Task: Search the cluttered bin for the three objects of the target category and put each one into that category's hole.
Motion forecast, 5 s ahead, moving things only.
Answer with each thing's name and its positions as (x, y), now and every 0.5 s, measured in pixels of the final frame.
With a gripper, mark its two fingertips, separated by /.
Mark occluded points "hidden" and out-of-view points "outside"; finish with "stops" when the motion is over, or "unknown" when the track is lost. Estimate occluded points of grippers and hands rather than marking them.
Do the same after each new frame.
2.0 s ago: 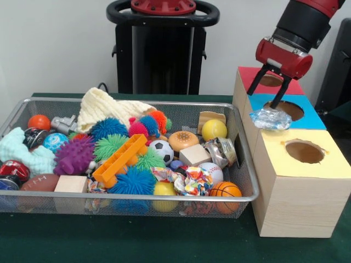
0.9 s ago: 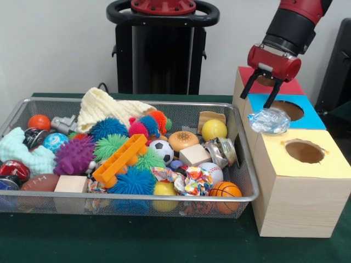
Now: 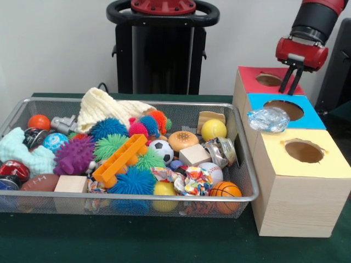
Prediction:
gripper: (282, 92)/(282, 92) (259, 95)/(259, 95) (186, 83)/(186, 83) (180, 68)/(180, 68) (254, 31)/(254, 31) (179, 48)/(179, 48) (135, 52)/(135, 52) (130, 52)/(130, 52) (146, 76)/(146, 76) (161, 102)/(161, 102) (163, 115)/(163, 115)

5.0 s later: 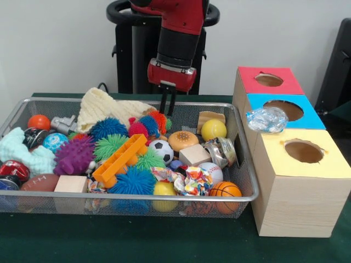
gripper: (162, 113)/(162, 113) (174, 123)/(174, 123) (196, 125)/(196, 125) (216, 121)/(216, 121) (212, 122)/(212, 122) (187, 127)/(187, 127) (166, 131)/(166, 131) (181, 139)/(181, 139) (219, 140)/(219, 140) (231, 135)/(231, 135) (224, 126)/(224, 126)

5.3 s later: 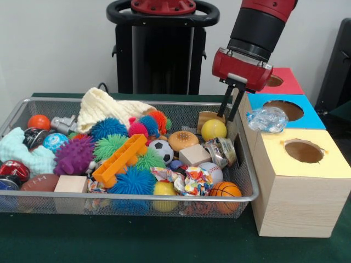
gripper: (221, 118)/(221, 118) (229, 116)/(229, 116) (189, 117)/(189, 117) (107, 120)/(107, 120) (20, 146)/(20, 146) (29, 173)/(29, 173) (89, 186)/(89, 186) (161, 190)/(161, 190) (219, 187)/(219, 187) (210, 180)/(210, 180) (184, 166)/(184, 166)

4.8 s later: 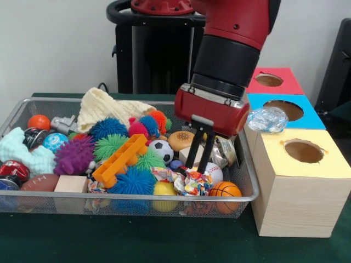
crushed clear plastic bottle: (267, 120) (267, 120) (267, 120) (267, 120) (267, 120) (267, 120) (270, 118) (256, 105) (235, 103) (185, 125) (185, 127)
gripper: (191, 171)/(191, 171) (185, 161)/(185, 161) (203, 162)/(203, 162) (210, 164)/(210, 164) (215, 165)/(215, 165) (232, 167)/(232, 167) (254, 159)/(254, 159) (252, 125)/(252, 125) (291, 104)/(291, 104) (315, 89)/(315, 89) (290, 74)/(290, 74)

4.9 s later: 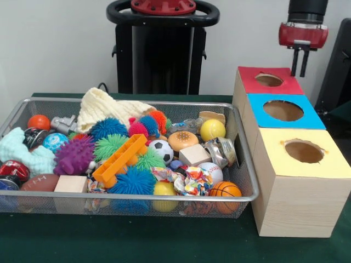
gripper: (292, 76)/(292, 76) (258, 38)/(258, 38) (230, 45)/(230, 45) (212, 59)/(212, 59) (224, 55)/(224, 55) (225, 45)/(225, 45) (161, 50)/(161, 50) (131, 54)/(116, 51) (126, 58)/(111, 55) (134, 68)/(118, 64) (161, 75)/(146, 71)

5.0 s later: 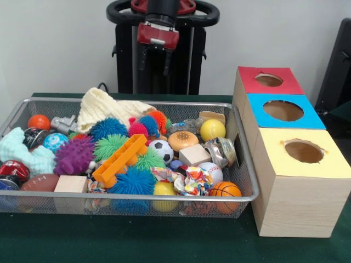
gripper: (160, 74)/(144, 71) (190, 82)/(175, 79) (201, 87)/(186, 85) (199, 89)/(184, 89) (162, 87)/(148, 85) (153, 80)/(139, 77) (167, 86)/(153, 82) (191, 94)/(178, 92) (211, 90)/(196, 87) (214, 84)/(198, 82) (213, 85)/(197, 84)

